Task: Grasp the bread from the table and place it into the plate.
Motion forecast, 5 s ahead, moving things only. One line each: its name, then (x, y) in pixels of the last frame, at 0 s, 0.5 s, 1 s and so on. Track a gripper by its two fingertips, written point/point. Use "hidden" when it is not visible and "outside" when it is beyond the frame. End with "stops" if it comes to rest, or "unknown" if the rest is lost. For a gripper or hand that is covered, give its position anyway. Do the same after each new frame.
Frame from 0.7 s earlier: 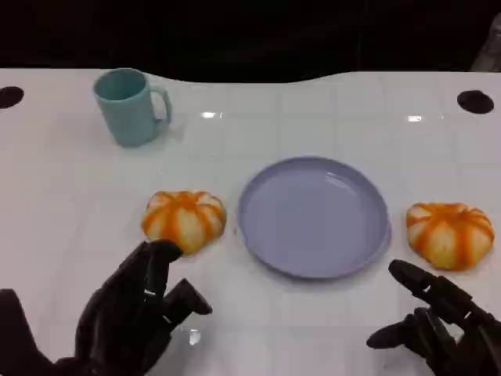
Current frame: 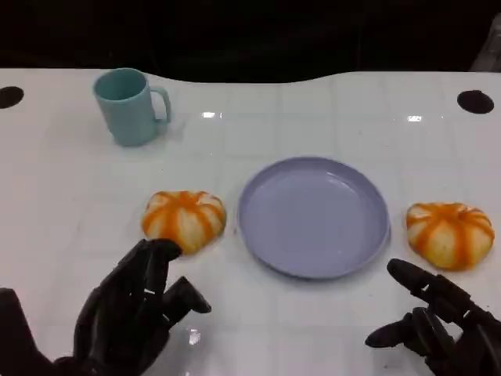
orange-striped bread bun: (184, 222) (184, 222) (184, 222) (184, 223) (185, 223) (187, 222) (186, 222) (186, 205) (212, 168) (276, 160) (313, 177)
left gripper: (209, 309)/(179, 250) (204, 265)/(197, 211) (195, 254)/(204, 187) (180, 263)/(209, 179) (181, 257)/(208, 181) (186, 249)/(207, 189) (187, 244)/(205, 195) (192, 230)/(198, 180) (225, 194)/(222, 148) (279, 187)/(290, 144) (306, 202)/(331, 159)

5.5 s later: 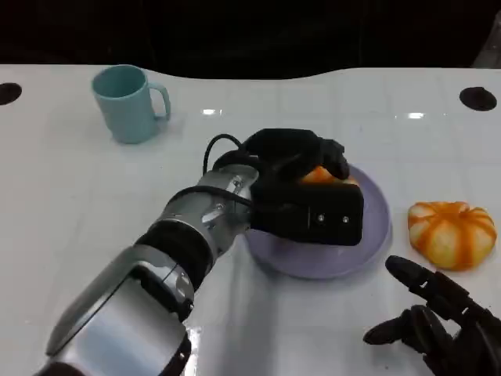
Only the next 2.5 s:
left gripper: (310, 219)/(344, 174) (301, 215)/(335, 154) (288, 185)/(301, 134) (272, 164)/(254, 108) (223, 255)/(189, 202) (218, 308)/(183, 253)

